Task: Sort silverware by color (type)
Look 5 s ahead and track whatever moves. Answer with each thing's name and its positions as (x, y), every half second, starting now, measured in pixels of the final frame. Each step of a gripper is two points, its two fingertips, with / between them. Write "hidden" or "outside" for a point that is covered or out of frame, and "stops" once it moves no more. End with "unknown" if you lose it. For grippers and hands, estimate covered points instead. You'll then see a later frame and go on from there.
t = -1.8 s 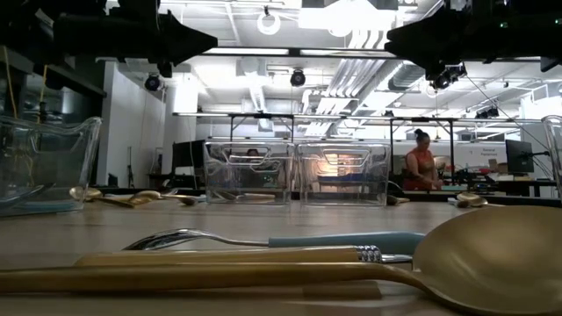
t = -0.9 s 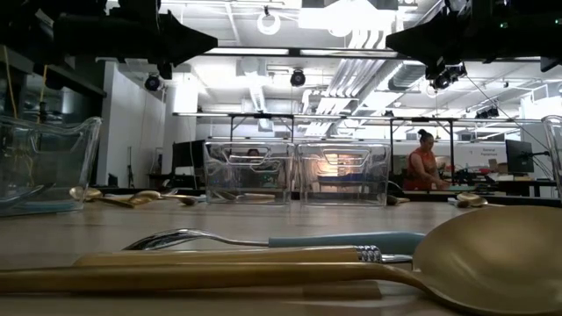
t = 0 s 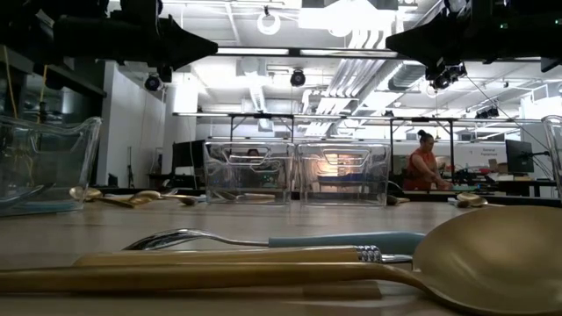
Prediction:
silver spoon with tan handle: (149, 196) (149, 196) (149, 196) (149, 196) (149, 196) (149, 196) (147, 194) (159, 160) (193, 81) (196, 44) (189, 40)
robot's left gripper: (218, 48)/(218, 48) (220, 67)/(220, 67) (168, 122)/(174, 122) (160, 169)/(171, 172) (150, 191)/(162, 193) (148, 197)/(160, 199) (155, 198)/(157, 198) (164, 169)/(164, 169) (210, 65)/(210, 65) (196, 31)/(196, 31) (194, 25)/(194, 25)
robot's right gripper: (385, 43)/(385, 43) (385, 45)/(385, 45) (385, 45)/(385, 45) (384, 50)/(384, 50) (384, 51)/(384, 51) (384, 53)/(384, 53) (384, 53)/(384, 53) (383, 54)/(383, 54) (383, 55)/(383, 55) (383, 49)/(383, 49) (383, 48)/(383, 48)

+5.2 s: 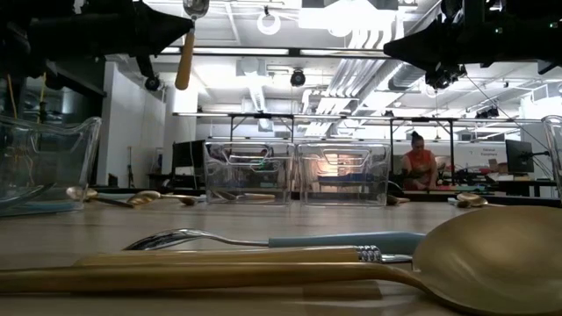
silver spoon with tan handle: (189, 39) (191, 41) (237, 31) (254, 55) (258, 115) (255, 161) (246, 181) (243, 188) (243, 192) stops
robot's left gripper: (193, 24)/(193, 24) (195, 29)/(195, 29) (240, 20)/(240, 20) (257, 48)/(257, 48) (265, 121)/(265, 121) (265, 158)/(265, 158) (256, 174)/(256, 174) (251, 179)/(251, 179) (249, 179)/(253, 179) (251, 133)/(259, 131) (249, 57)/(252, 50)

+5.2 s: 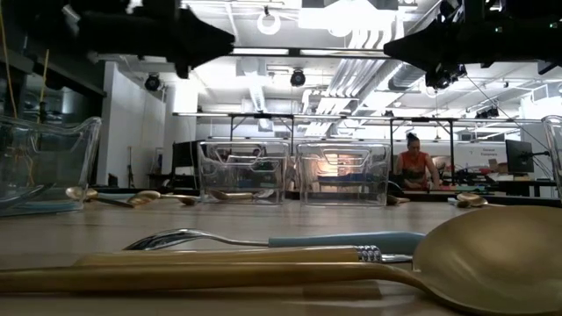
robot's left gripper: (235, 48)/(236, 40) (222, 37)/(222, 29) stops
robot's right gripper: (383, 49)/(383, 49) (383, 48)/(383, 48) (383, 50)/(383, 50) (383, 50)/(383, 50) (383, 49)/(383, 49) (383, 51)/(383, 51) (383, 47)/(383, 47) (383, 47)/(383, 47) (379, 45)/(379, 45) (384, 49)/(388, 53) (397, 118)/(405, 120)

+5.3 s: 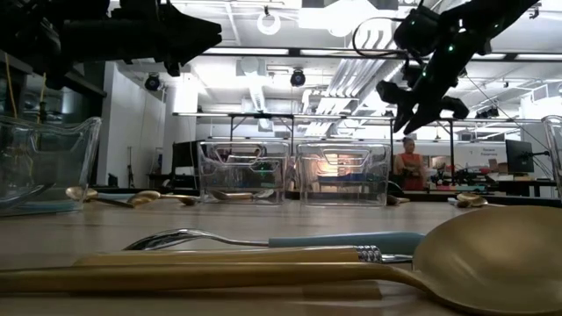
silver spoon with tan handle: (395, 200) (395, 200) (395, 200) (395, 200) (395, 200) (395, 200) (394, 199) (397, 198) (402, 198) (405, 199) (408, 200)
robot's right gripper: (395, 132)/(403, 134) (401, 144)/(409, 146) (405, 177)/(413, 179) (391, 193)/(399, 195) (392, 200)/(400, 203) (393, 200)/(401, 202) (389, 198)/(398, 201) (391, 191)/(399, 193) (407, 185)/(416, 186) (409, 191)/(418, 193) (405, 194)/(413, 195)

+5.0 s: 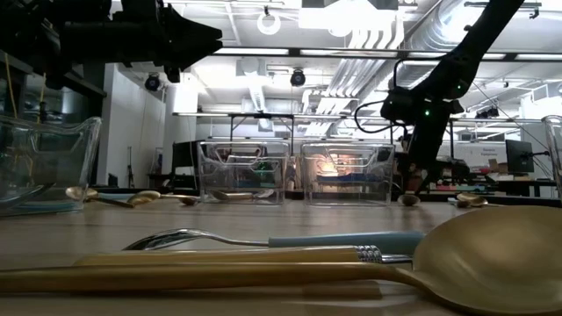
silver spoon with tan handle: (408, 200) (408, 200) (408, 200) (414, 200) (422, 201) (423, 201) (429, 201) (434, 201) (415, 174) (380, 128) (345, 82)
robot's right gripper: (405, 194)/(413, 195) (405, 199)/(414, 201) (409, 198)/(417, 200) (413, 202)/(422, 203) (427, 194)/(436, 194) (423, 199)/(432, 199) (424, 205)/(434, 206) (432, 204)/(435, 205) (429, 194)/(429, 194) (405, 142)/(405, 142) (351, 84)/(351, 84)

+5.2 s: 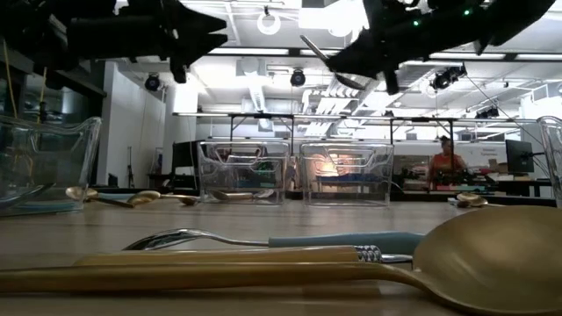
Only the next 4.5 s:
silver spoon with tan handle: (331, 64) (306, 49) (298, 29) (291, 25) (291, 25) (281, 25) (280, 29) (269, 48) (263, 58) (263, 60)
robot's left gripper: (228, 37)/(227, 25) (266, 38)/(266, 28) (276, 16)/(275, 5) (276, 13)/(275, 1) (275, 3)/outside (275, 2)/outside outside (271, 13)/(271, 9) (264, 30)/(265, 27) (262, 35)/(263, 32)
robot's right gripper: (328, 67)/(328, 67) (299, 50)/(299, 51) (297, 28)/(297, 29) (286, 21)/(286, 22) (285, 22)/(286, 22) (276, 22)/(276, 22) (276, 24)/(276, 25) (285, 40)/(288, 48) (311, 77)/(316, 81) (363, 105)/(369, 104)

